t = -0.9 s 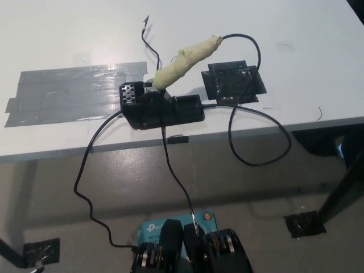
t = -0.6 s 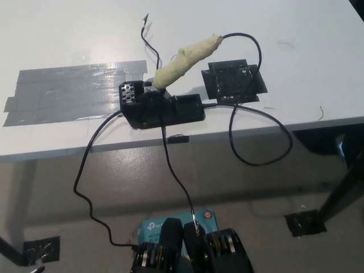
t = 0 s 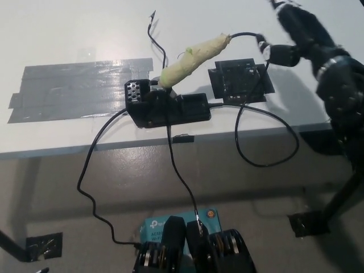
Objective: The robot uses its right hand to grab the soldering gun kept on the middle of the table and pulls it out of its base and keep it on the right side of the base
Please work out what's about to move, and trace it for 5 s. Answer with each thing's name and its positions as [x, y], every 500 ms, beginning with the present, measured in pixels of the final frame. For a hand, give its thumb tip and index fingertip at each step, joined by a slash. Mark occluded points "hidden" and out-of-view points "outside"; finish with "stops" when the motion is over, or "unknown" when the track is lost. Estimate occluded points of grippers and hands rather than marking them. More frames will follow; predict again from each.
soldering iron with yellow taped handle: [188, 63] [188, 63] [188, 63] [188, 63] [188, 63] [189, 67] [187, 66] [189, 50] [222, 0] [262, 4] [268, 74]
right robot hand: [259, 37]/[267, 0] [223, 29]/[206, 0] [185, 53]/[157, 26] [207, 71]/[178, 46] [209, 68]/[187, 48] [210, 67]/[193, 53] [209, 67]/[190, 50] [213, 49]/[193, 36] [265, 1]/[242, 0] [300, 15]/[289, 0] [295, 90]/[292, 67]
left robot hand: [48, 269]/[25, 272] [50, 270]/[27, 272] [53, 270]/[29, 272] [62, 269]/[37, 272] [70, 266]/[45, 272] [73, 267]/[47, 272] [73, 267]/[47, 272] [70, 268]/[45, 272] [66, 269]/[41, 272] [63, 270]/[39, 272] outside

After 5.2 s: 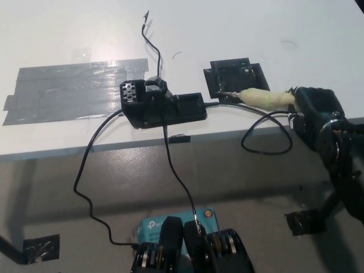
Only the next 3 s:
soldering iron with yellow taped handle: [268, 100] [269, 104] [270, 110] [271, 112] [274, 115] [272, 116] [269, 116]
right robot hand: [292, 118]/[290, 93] [290, 124]/[289, 88] [290, 136]/[289, 89] [293, 123]/[295, 70] [314, 95]/[323, 32] outside outside

